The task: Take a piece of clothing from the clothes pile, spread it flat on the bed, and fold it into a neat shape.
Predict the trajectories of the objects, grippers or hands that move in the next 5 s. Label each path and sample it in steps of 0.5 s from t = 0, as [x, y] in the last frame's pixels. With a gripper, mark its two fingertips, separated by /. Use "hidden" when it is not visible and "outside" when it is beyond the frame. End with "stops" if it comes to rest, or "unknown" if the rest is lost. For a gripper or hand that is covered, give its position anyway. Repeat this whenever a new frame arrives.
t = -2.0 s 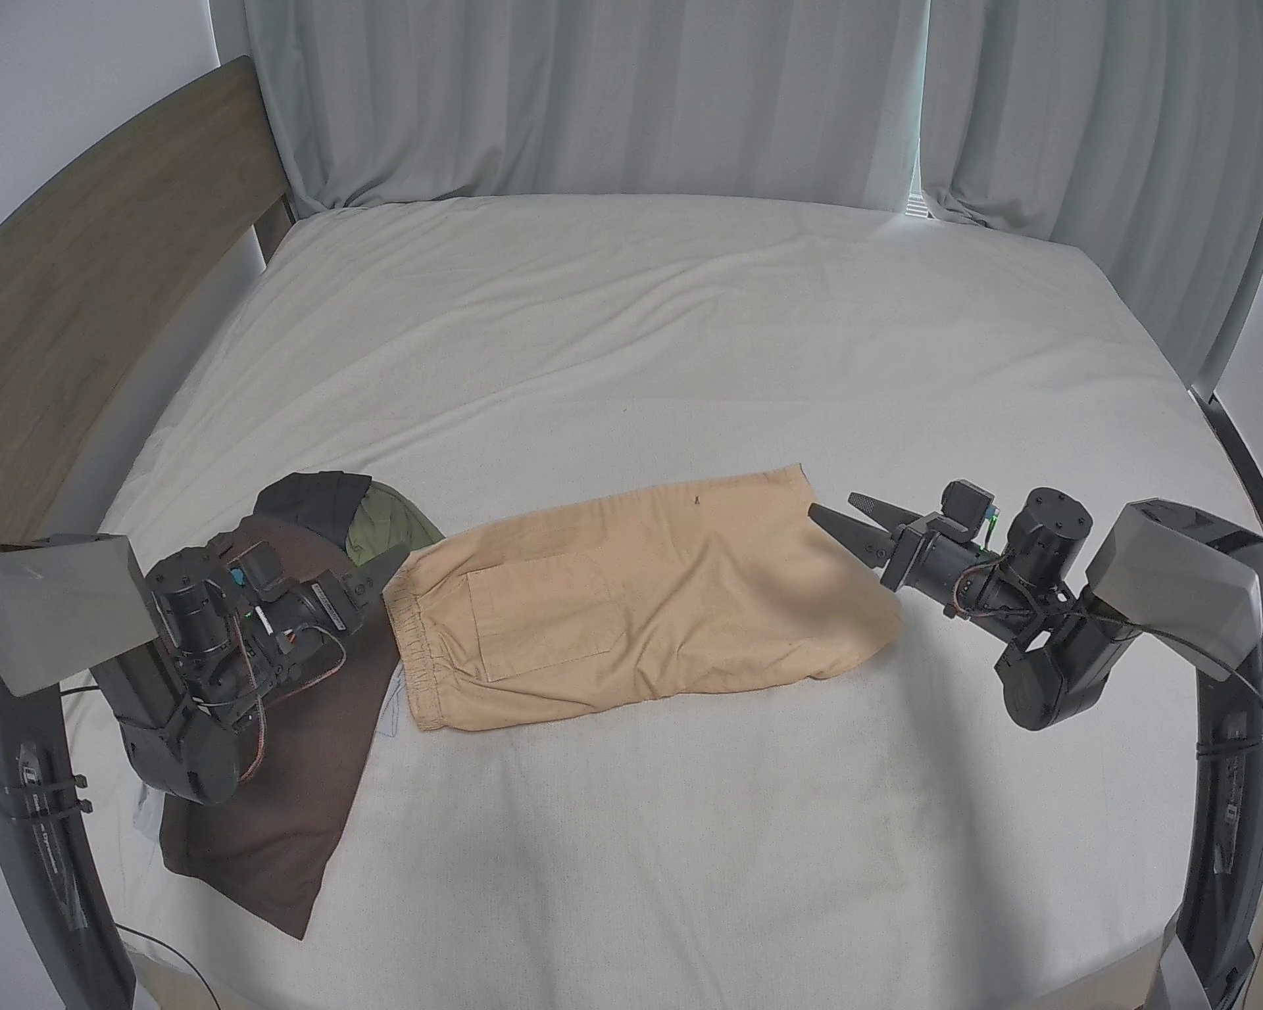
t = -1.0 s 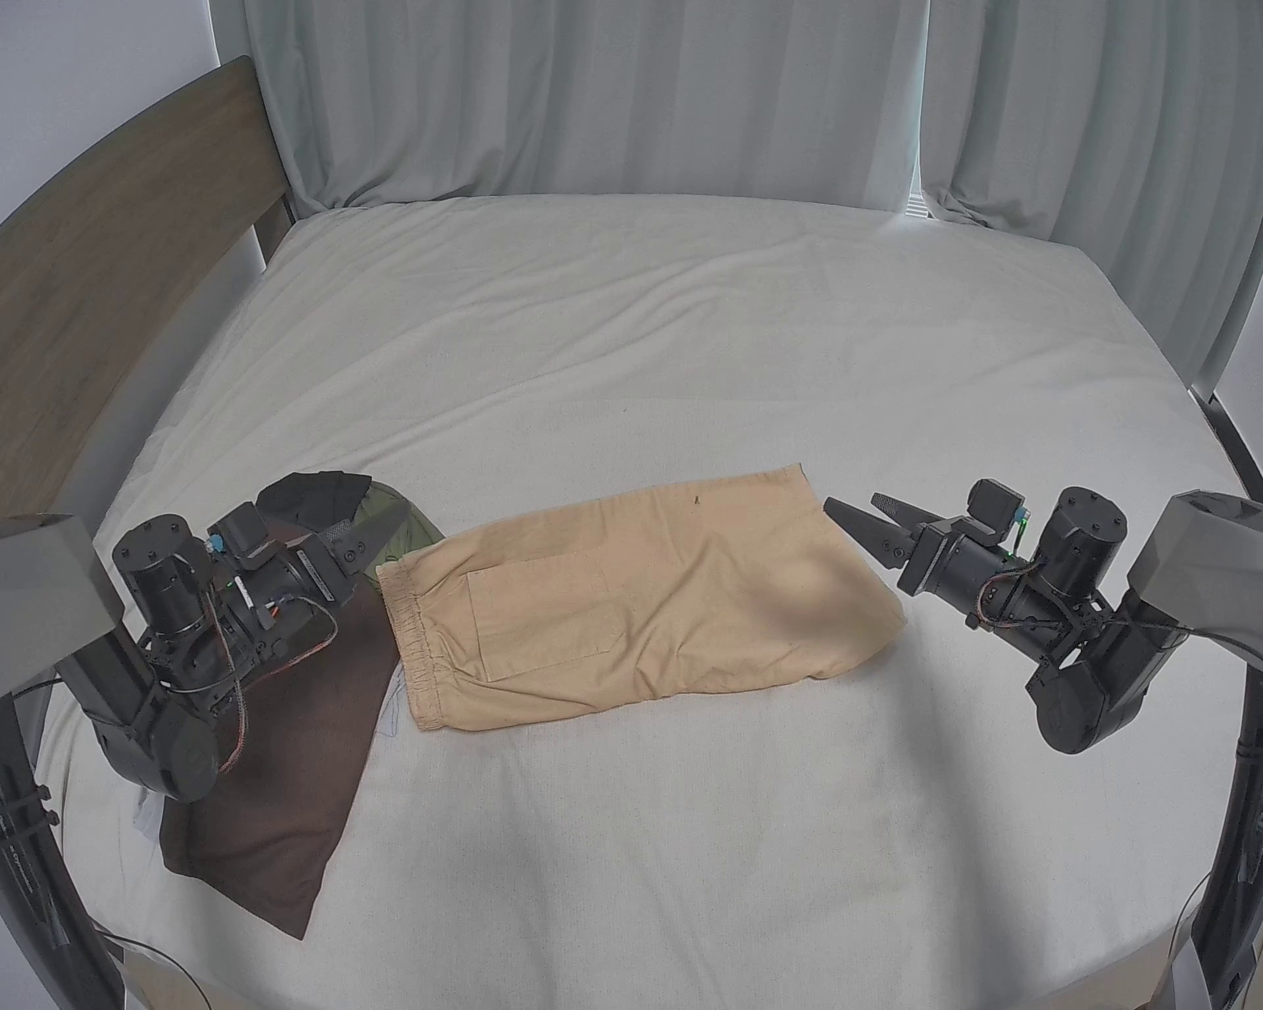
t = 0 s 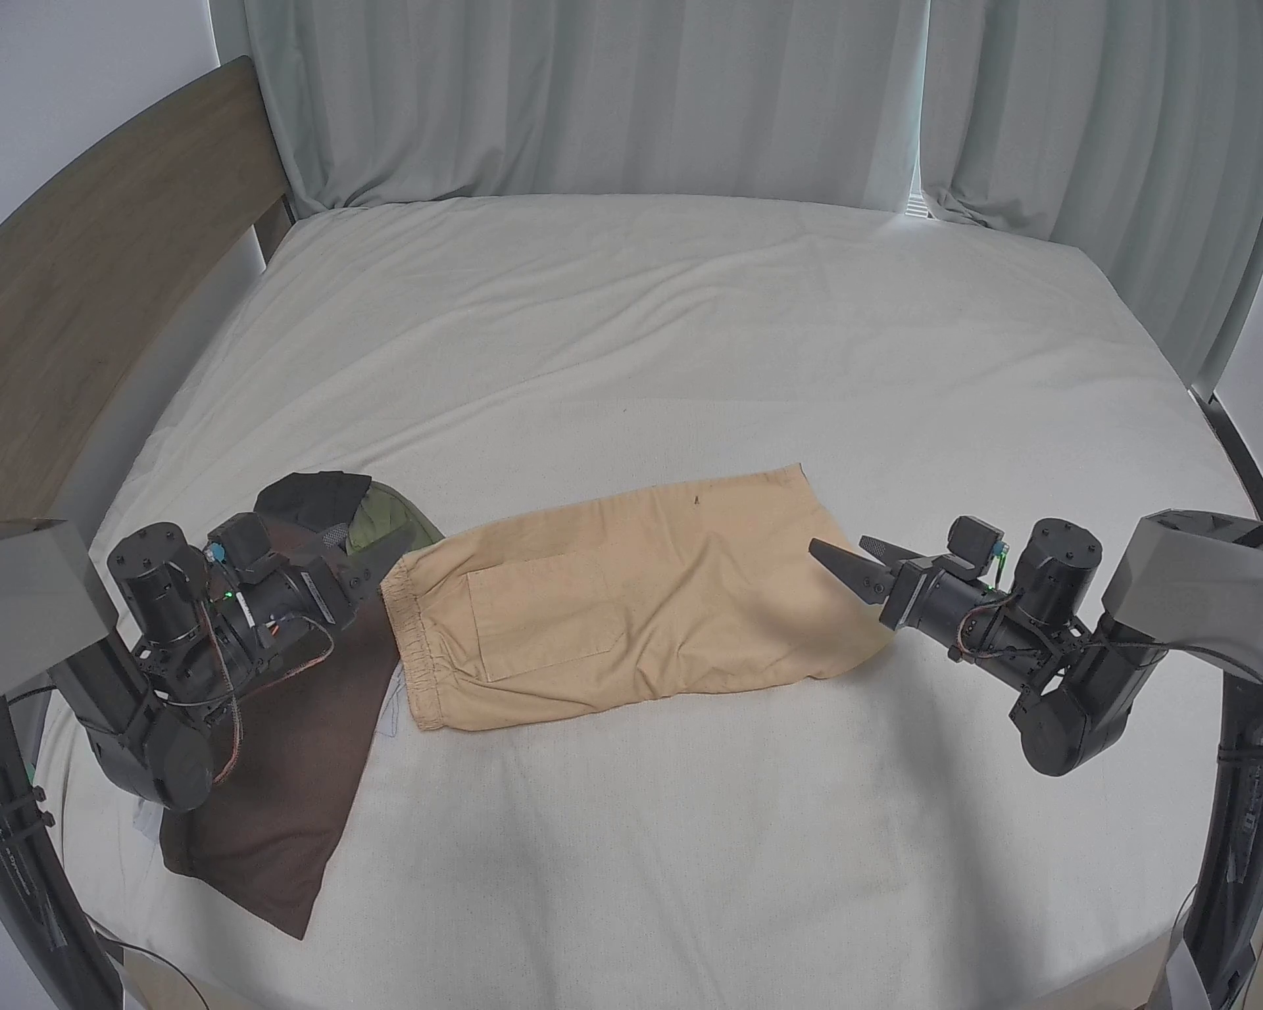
tan shorts: [643, 602] [643, 602] [643, 602] [643, 602] [643, 602] [643, 602] [643, 602] [643, 603] [645, 605] [655, 623] [669, 652]
robot's left gripper: [348, 533]/[412, 533] [349, 544]/[415, 550] [346, 548]/[411, 554] stops
robot's right gripper: [815, 543]/[864, 540] [817, 606]/[867, 603] [813, 653]/[863, 651] [807, 672]/[857, 671] [775, 661]/[826, 669] [743, 638]/[793, 654] [741, 640]/[791, 655] [760, 651]/[775, 656] [767, 655]/[770, 655] [781, 676]/[784, 676] [801, 722]/[805, 723]

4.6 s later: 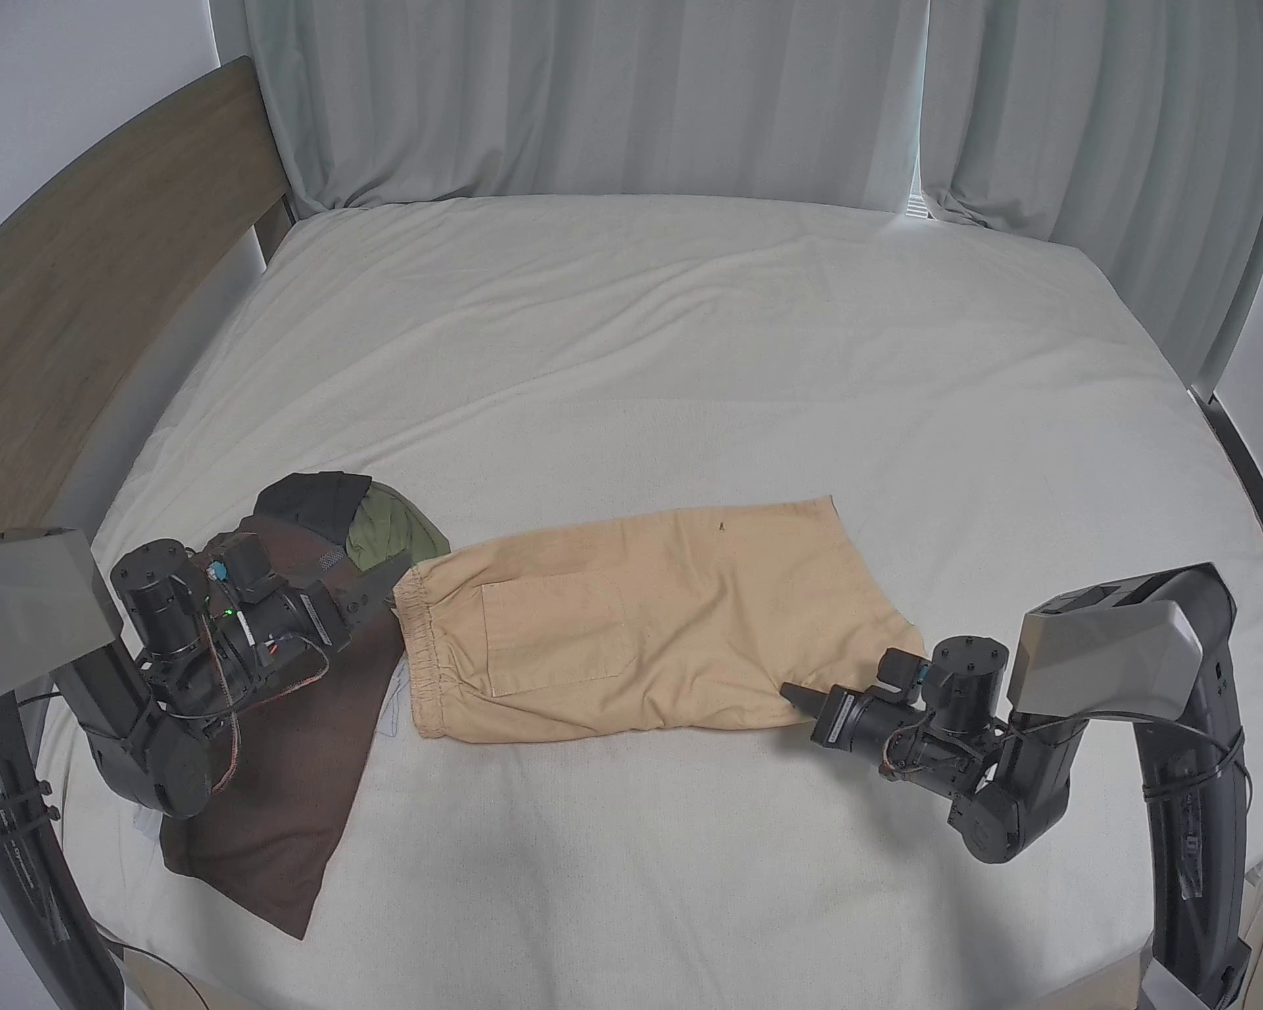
tan shorts: [657, 627] [672, 658] [687, 688] [711, 727] [731, 755] stops
robot's left gripper: [344, 554]/[409, 560] [343, 553]/[407, 558] [341, 553]/[405, 558] [342, 554]/[406, 559] [346, 556]/[410, 562] [353, 560]/[414, 569] [351, 553]/[412, 563] [350, 550]/[411, 560] [370, 571]/[427, 589] [377, 583]/[432, 605] [383, 618]/[436, 642]
robot's right gripper: [786, 684]/[789, 685] [804, 730]/[808, 730] [817, 765]/[821, 765] [855, 814]/[859, 813] [872, 841]/[879, 840] [832, 852]/[898, 840] [779, 929]/[852, 892] [806, 957]/[881, 910] [823, 907]/[875, 836] [866, 835]/[899, 764] [870, 831]/[903, 763]

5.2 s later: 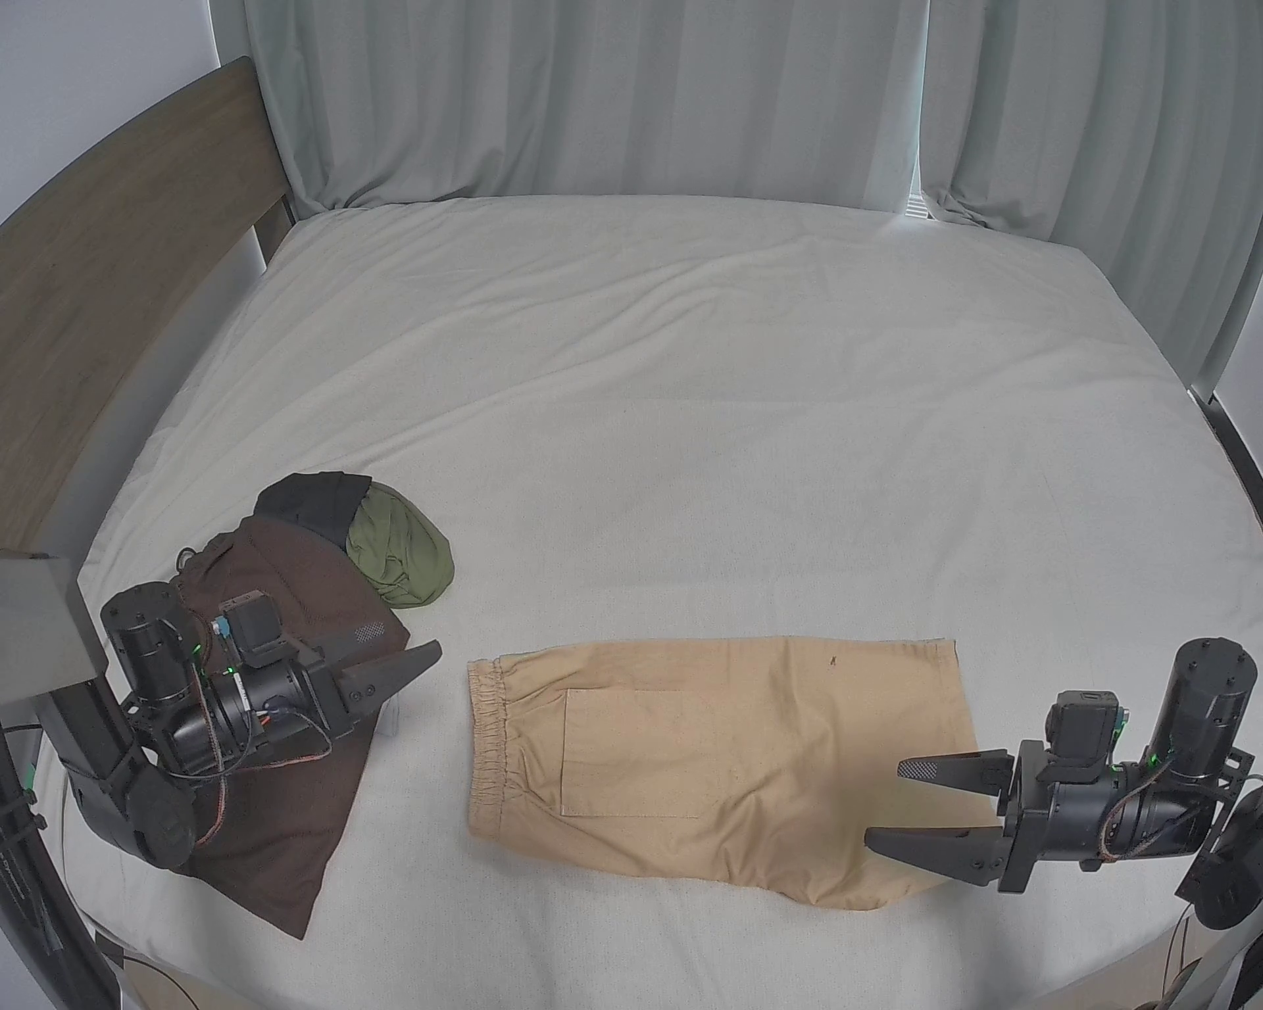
tan shorts: [736, 763] [736, 763] [736, 763] [736, 763] [736, 763] [736, 763] [736, 763] [736, 763] [728, 765] [713, 765] [692, 765]
robot's left gripper: [385, 629]/[437, 652] [392, 670]/[440, 687] [415, 709]/[463, 721] [437, 739]/[487, 752] [460, 758]/[515, 770] [481, 776]/[539, 787] [498, 757]/[558, 761] [527, 757]/[534, 758] [515, 756]/[523, 757] [495, 744]/[503, 745] [472, 741]/[479, 742]
robot's right gripper: [868, 834]/[901, 765] [865, 840]/[899, 772] [864, 846]/[898, 779] [860, 850]/[897, 781] [856, 853]/[893, 787] [851, 860]/[889, 794] [849, 862]/[887, 796] [847, 862]/[886, 798] [847, 863]/[886, 800] [848, 868]/[888, 806] [844, 878]/[884, 813]

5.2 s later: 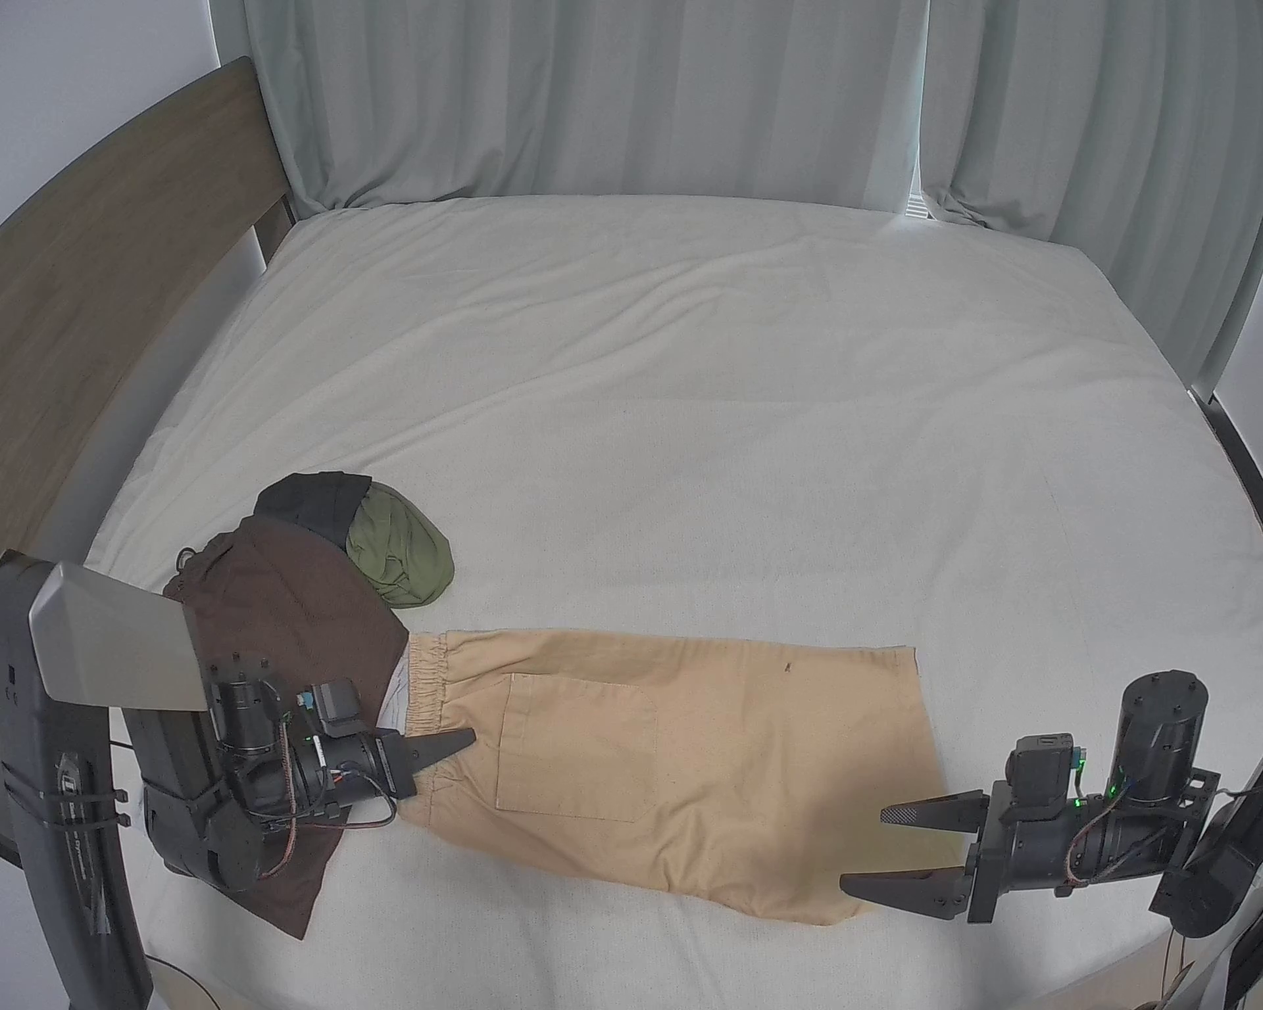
tan shorts: [683, 765] [653, 761] [632, 760] [622, 756] [632, 749] [649, 748] [671, 749] [690, 755] [708, 757] [726, 755] [744, 763]
robot's left gripper: [465, 736]/[471, 736] [432, 718]/[438, 718] [398, 712]/[404, 712] [407, 712]/[412, 712] [438, 700]/[443, 700] [476, 690]/[482, 690] [520, 687]/[526, 688] [560, 704]/[566, 706] [601, 717]/[608, 720] [652, 698]/[659, 699] [700, 720]/[708, 720]
robot's right gripper: [843, 879]/[883, 812] [833, 870]/[875, 804] [829, 869]/[871, 802] [831, 851]/[871, 780] [834, 845]/[872, 770] [840, 820]/[877, 744] [867, 765]/[900, 694] [895, 735]/[923, 667] [901, 725]/[929, 659] [945, 727]/[957, 656] [972, 709]/[982, 640]

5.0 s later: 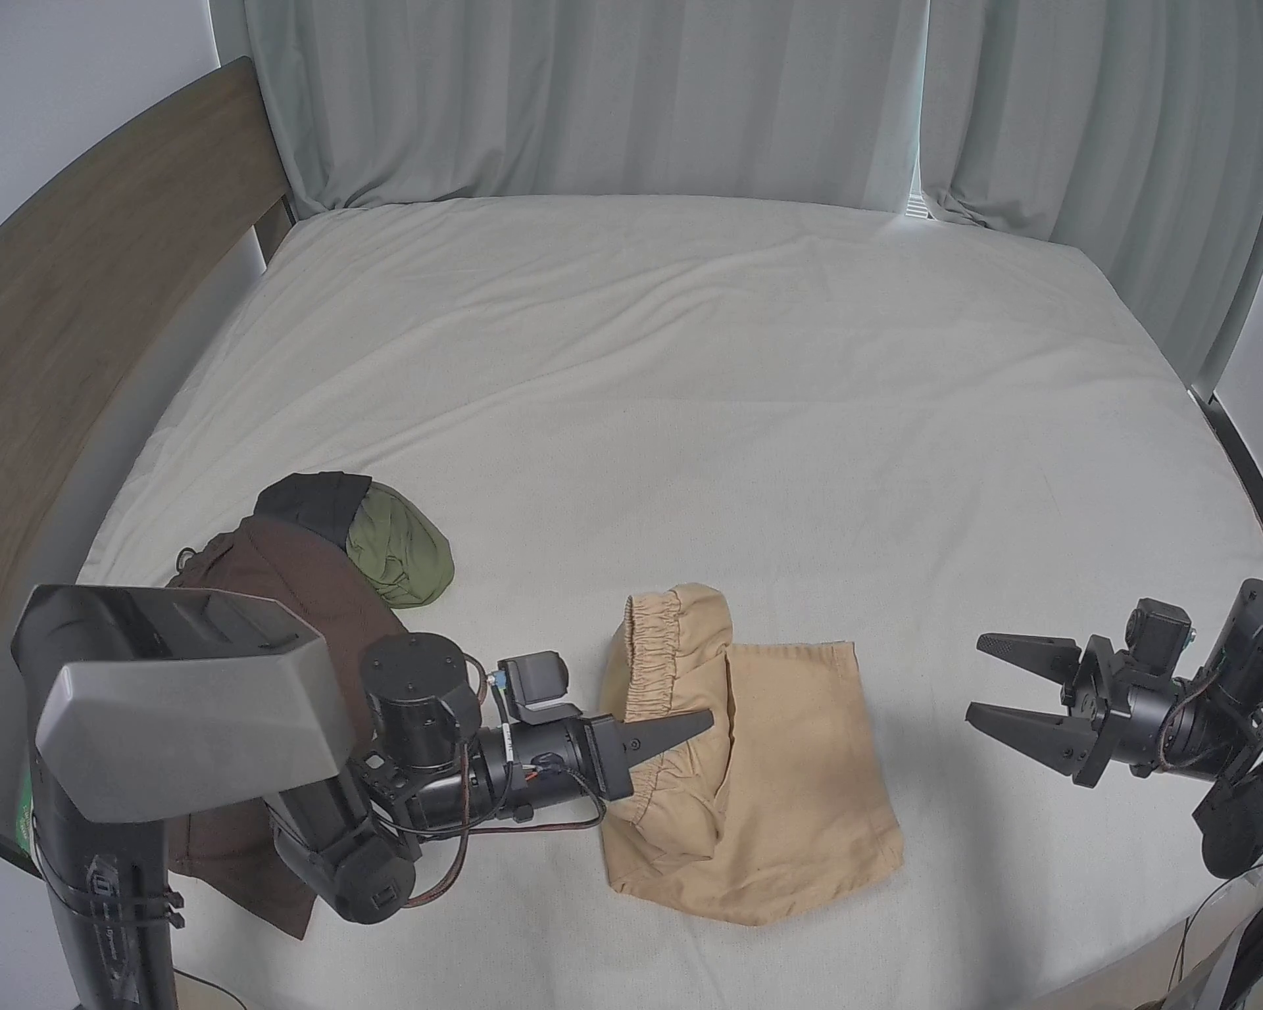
robot's left gripper: [700, 720]/[708, 720] [736, 733]/[744, 732] [748, 748]/[757, 747] [727, 742]/[790, 737] [708, 738]/[772, 733] [628, 719]/[695, 725] [530, 691]/[590, 700] [422, 689]/[461, 713] [380, 665]/[435, 739] [386, 631]/[436, 725] [391, 700]/[431, 804]
robot's right gripper: [972, 709]/[982, 640] [974, 706]/[985, 638] [972, 710]/[983, 642] [970, 714]/[981, 645] [966, 721]/[978, 653] [958, 735]/[971, 667] [934, 760]/[947, 686] [875, 788]/[903, 716] [867, 806]/[896, 738] [863, 830]/[894, 765] [860, 854]/[897, 796]

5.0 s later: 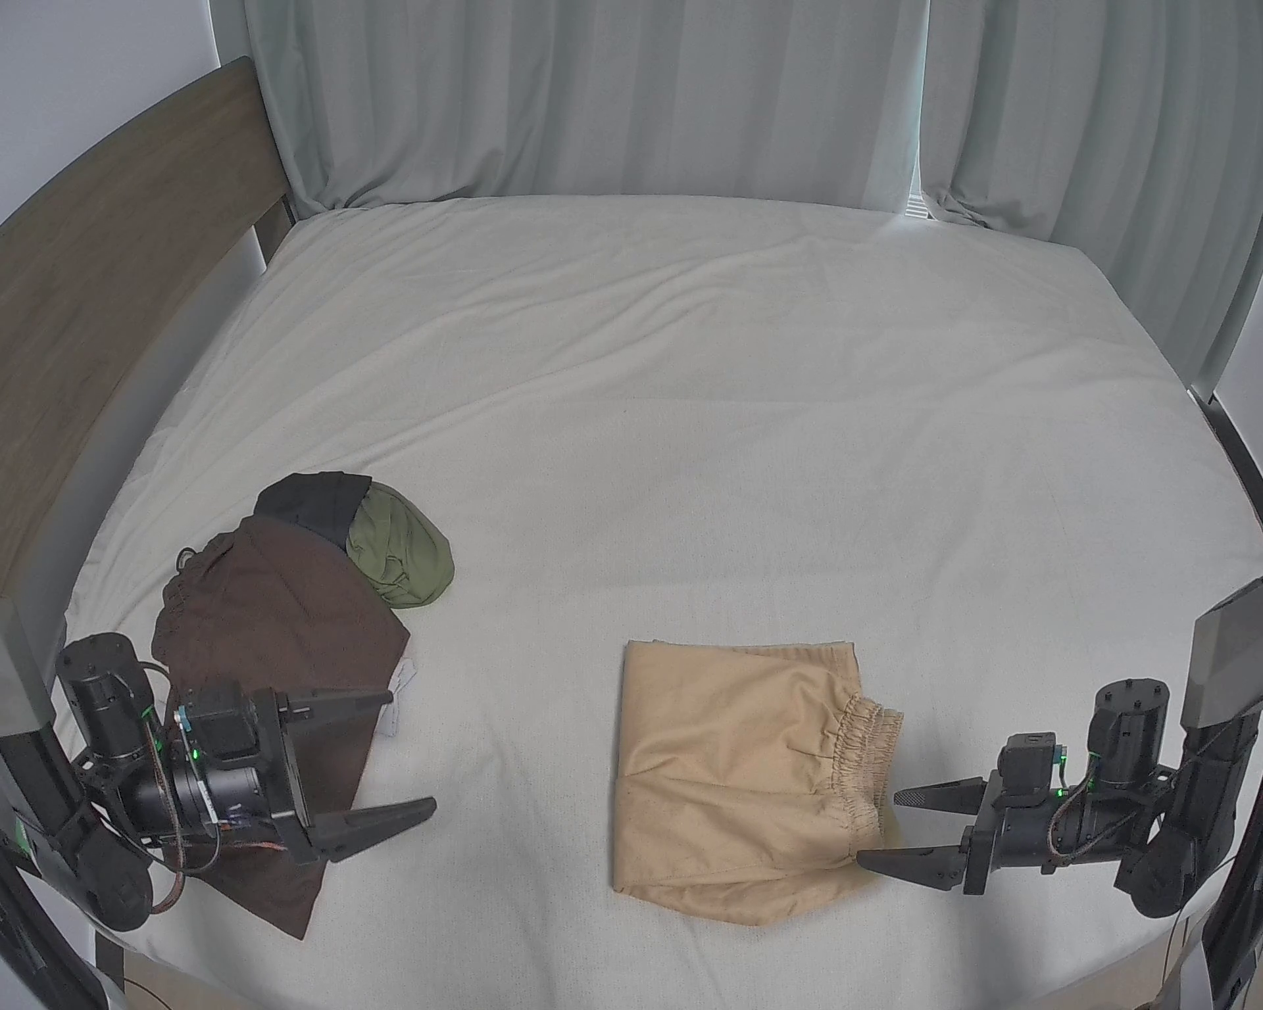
robot's left gripper: [391, 700]/[431, 804] [396, 738]/[433, 843] [397, 743]/[435, 848] stops
robot's right gripper: [860, 854]/[897, 796] [861, 857]/[901, 811] [857, 856]/[898, 820] [851, 849]/[892, 817] [825, 847]/[865, 814] [808, 849]/[848, 812] [826, 833]/[832, 827] [823, 827]/[829, 821] [815, 810]/[821, 801] [812, 803]/[818, 793] [808, 769]/[813, 759]

